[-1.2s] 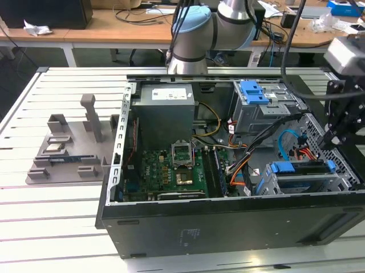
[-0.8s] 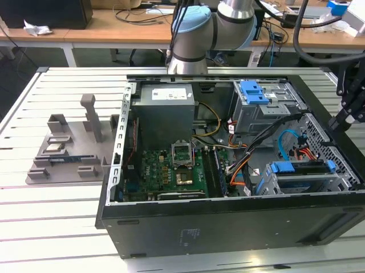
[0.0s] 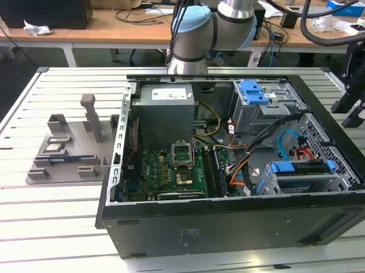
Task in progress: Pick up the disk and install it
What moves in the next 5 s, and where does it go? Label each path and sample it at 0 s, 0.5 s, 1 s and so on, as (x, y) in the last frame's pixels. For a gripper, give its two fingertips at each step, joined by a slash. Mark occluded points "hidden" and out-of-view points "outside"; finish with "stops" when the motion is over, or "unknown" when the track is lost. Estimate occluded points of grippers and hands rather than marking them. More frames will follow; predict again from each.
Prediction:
gripper: (338, 117)/(347, 129) (339, 115)/(347, 127) (336, 111)/(344, 123) (333, 108)/(342, 119) (330, 103)/(338, 115) (325, 98)/(333, 109) (316, 98)/(323, 108) (312, 100)/(319, 111) (313, 108)/(320, 120) (310, 117)/(317, 129) (308, 124)/(315, 136)

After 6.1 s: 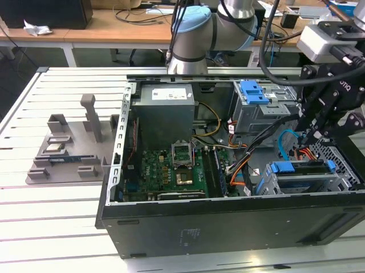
blue SATA cable: (290, 142) (290, 142) (290, 142) (290, 142) (290, 144) (291, 146) (291, 148) stops
gripper: (299, 133)/(307, 145) (298, 136)/(306, 147) (298, 136)/(306, 147) (300, 140)/(302, 143) (302, 143)/(304, 145) (303, 150)/(305, 153) (303, 155)/(305, 157) (304, 157)/(306, 160) (305, 158)/(307, 161) (305, 160)/(307, 163) (304, 162)/(306, 164)

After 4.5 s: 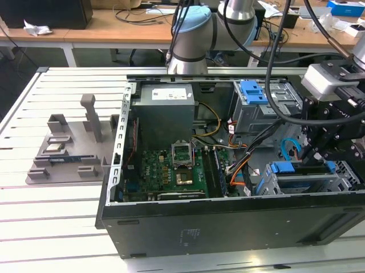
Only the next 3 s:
gripper: (305, 160)/(307, 163) (304, 162)/(306, 164) (303, 162)/(305, 165) (303, 159)/(308, 165) (307, 152)/(309, 155) (312, 144)/(312, 145) (313, 143)/(313, 143)

